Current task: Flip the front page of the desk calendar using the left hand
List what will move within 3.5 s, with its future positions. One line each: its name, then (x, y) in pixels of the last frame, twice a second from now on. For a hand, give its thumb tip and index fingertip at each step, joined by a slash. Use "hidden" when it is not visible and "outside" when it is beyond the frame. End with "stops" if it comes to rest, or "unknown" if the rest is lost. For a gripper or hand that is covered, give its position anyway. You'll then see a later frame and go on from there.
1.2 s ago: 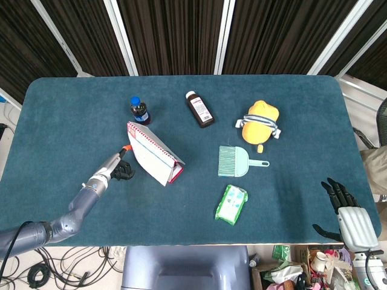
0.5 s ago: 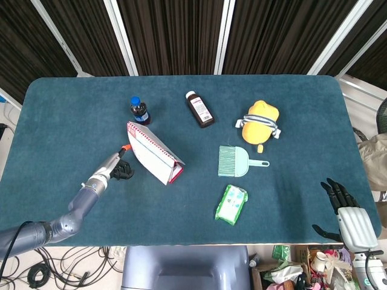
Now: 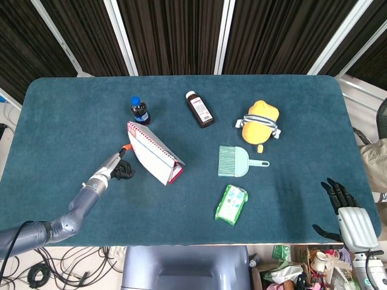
white and red desk calendar: (155, 153) (155, 154) (154, 156) (156, 148) (159, 136) (160, 140) (161, 148) (161, 148)
left robot hand: (134, 172)/(129, 146) (136, 175)/(133, 149) (140, 183)/(137, 156) (142, 173)/(147, 152) (149, 149)/(159, 130) (153, 154)/(164, 120) (142, 165)/(154, 123) (125, 167)/(130, 123)

